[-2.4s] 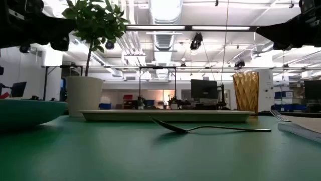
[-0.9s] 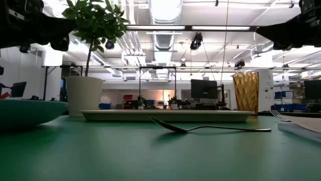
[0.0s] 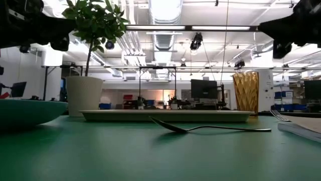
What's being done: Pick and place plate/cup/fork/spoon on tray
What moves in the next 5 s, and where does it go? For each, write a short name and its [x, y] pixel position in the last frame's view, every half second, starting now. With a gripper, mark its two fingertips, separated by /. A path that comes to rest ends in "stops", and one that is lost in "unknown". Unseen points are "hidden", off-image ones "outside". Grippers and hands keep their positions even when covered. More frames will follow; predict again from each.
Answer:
amber textured cup: [246, 94] [246, 94] [246, 94] [246, 94] [246, 94] [246, 94] [246, 94] [246, 94] [246, 94] [247, 90] [226, 76]
robot's left gripper: [74, 24]/[74, 24] outside outside stops
robot's right gripper: [258, 35]/[258, 35] [257, 36]/[257, 36] [253, 34]/[253, 34] [248, 24]/[248, 24] [238, 34]/[238, 34] [232, 48]/[232, 48] [232, 60]/[232, 60] [229, 70]/[236, 69] [233, 80]/[237, 79] [236, 78]/[236, 78] [217, 63]/[217, 63]

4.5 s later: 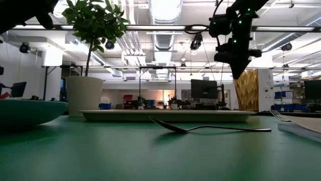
amber textured cup: [247, 90] [226, 76] [203, 86] [197, 91] [195, 92] stops
robot's left gripper: outside outside outside outside outside outside outside outside outside [99, 30]/[99, 30] outside
robot's right gripper: [236, 78]/[236, 78] [217, 63]/[217, 63] [194, 74]/[194, 74] [189, 79]/[189, 79] [187, 78]/[189, 78] [189, 54]/[192, 55] [208, 32]/[210, 35] [228, 32]/[227, 35] [241, 31]/[238, 34] stops

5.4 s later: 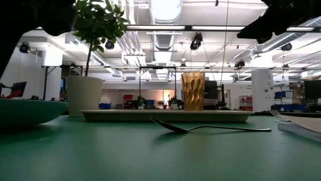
teal plate: [23, 113] [23, 113] [28, 104] [53, 63] [79, 47] [105, 69] [130, 92] [138, 99] [140, 101] [142, 105] [140, 108]
robot's left gripper: [7, 85]/[7, 85] [0, 112]/[15, 110] [12, 112]/[13, 112] [34, 13]/[34, 13] [122, 6]/[122, 5] [150, 56]/[150, 56] [153, 80]/[153, 80] [156, 88]/[156, 88] [156, 89]/[157, 89] [154, 90]/[158, 90] [147, 95]/[151, 95]

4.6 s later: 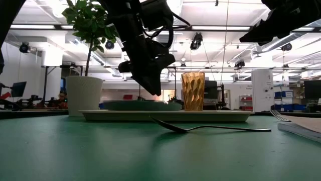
metal fork: [291, 118] [291, 118] [291, 118] [291, 118] [291, 118] [291, 118] [291, 118] [288, 118] [275, 82] [244, 69] [227, 85]
robot's left gripper: [154, 90]/[158, 90] [143, 99]/[147, 100] [140, 103]/[144, 104] [162, 46]/[165, 45] [153, 16]/[156, 14] [138, 10]/[140, 9] [135, 8]/[137, 6] [135, 11]/[137, 10] [126, 19]/[126, 18] [119, 12]/[118, 11] [108, 5]/[107, 3]
robot's right gripper: [245, 35]/[241, 38] [245, 35]/[242, 38] [245, 35]/[242, 38] [247, 41]/[245, 47] [268, 72]/[268, 75] [302, 112]/[306, 112] [298, 121]/[306, 120] [303, 123]/[303, 123] [273, 86]/[273, 86] [224, 72]/[225, 72] [220, 92]/[220, 92]

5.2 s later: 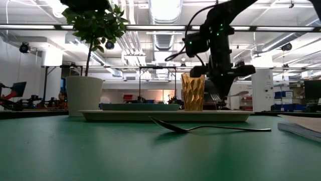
metal fork: [227, 96] [226, 102] hidden hidden hidden hidden hidden hidden hidden hidden hidden
metal spoon: [207, 127] [207, 127] [207, 127] [207, 127] [207, 127] [207, 127] [207, 127] [207, 127] [211, 128] [196, 86] [210, 87]
robot's right gripper: [224, 100]/[224, 100] [219, 106]/[220, 106] [223, 116]/[223, 116] [223, 116]/[224, 116] [216, 104]/[222, 105] [210, 80]/[213, 82] [198, 88]/[198, 91] [205, 124]/[202, 123] [205, 135]/[204, 135] [190, 89]/[190, 89] [203, 91]/[203, 91]

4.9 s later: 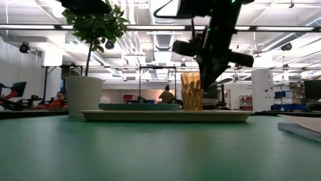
metal spoon: [210, 85] [209, 95] [207, 104] hidden hidden hidden hidden hidden hidden hidden hidden
robot's right gripper: [204, 89]/[204, 89] [206, 97]/[206, 97] [203, 106]/[203, 106] [209, 112]/[209, 112] [207, 111]/[209, 112] [203, 105]/[210, 106] [209, 107]/[209, 107] [207, 109]/[207, 109] [209, 112]/[209, 112] [204, 113]/[204, 113] [210, 111]/[210, 111]

